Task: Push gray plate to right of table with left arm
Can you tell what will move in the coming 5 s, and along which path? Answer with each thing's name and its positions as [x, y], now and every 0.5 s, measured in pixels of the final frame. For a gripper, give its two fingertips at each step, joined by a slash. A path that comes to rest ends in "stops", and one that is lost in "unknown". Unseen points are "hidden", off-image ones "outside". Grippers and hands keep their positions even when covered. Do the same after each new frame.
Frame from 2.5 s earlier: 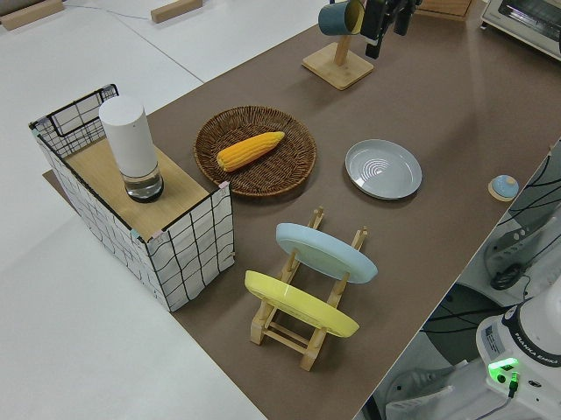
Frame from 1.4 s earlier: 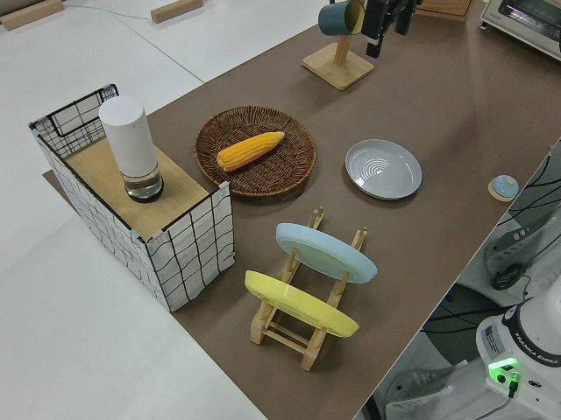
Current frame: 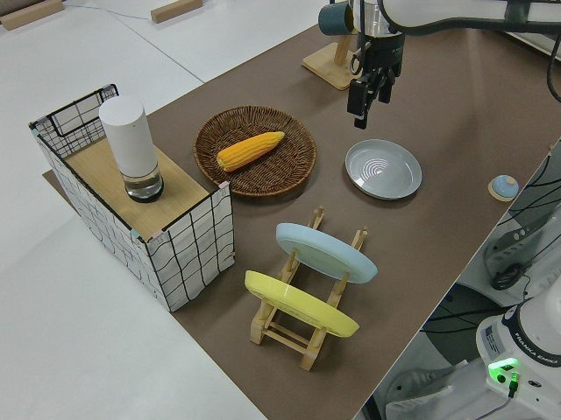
gray plate: [383, 169] [383, 169] [383, 169] [383, 169] [383, 169] [390, 167] [398, 165] [407, 161] [420, 148] [433, 136] [444, 128]
black robot gripper: [360, 127]/[384, 102] [364, 157]/[386, 131] [367, 186]/[388, 161] [371, 196]/[388, 173] [375, 205]/[388, 186] [380, 200]/[389, 186] [385, 193]/[391, 184] [392, 185]/[395, 180] [409, 171]/[412, 167] [425, 159]/[428, 154] [437, 151]/[440, 147]

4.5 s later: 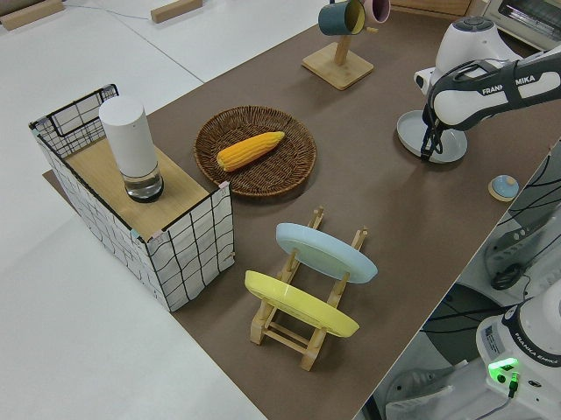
gray plate: [432, 136] [443, 129] [454, 121] [462, 113] [470, 105] [472, 101] [473, 99] stops
black robot gripper: [424, 159]/[427, 155] [437, 151]/[439, 147] [449, 144]/[452, 139] [456, 136]/[459, 131] [463, 127]/[465, 123] [464, 126]/[470, 118] [464, 126]/[474, 113] [463, 126]/[476, 109] [459, 124]/[474, 105] [447, 117]/[463, 97] [434, 110]/[451, 89]

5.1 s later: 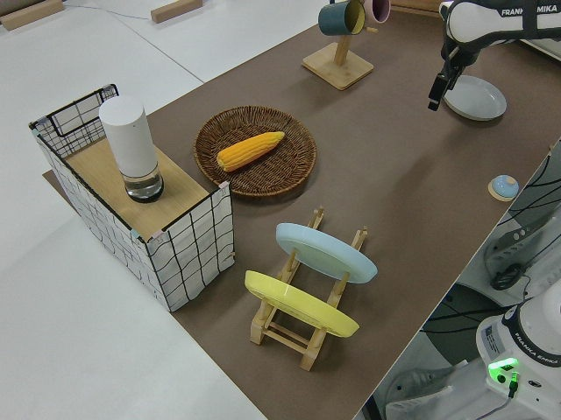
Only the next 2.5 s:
black robot gripper: [432, 109]/[450, 88] [408, 114]/[427, 93] [401, 102]/[422, 79] [394, 88]/[418, 64] [387, 73]/[414, 49] [385, 69]/[412, 45]

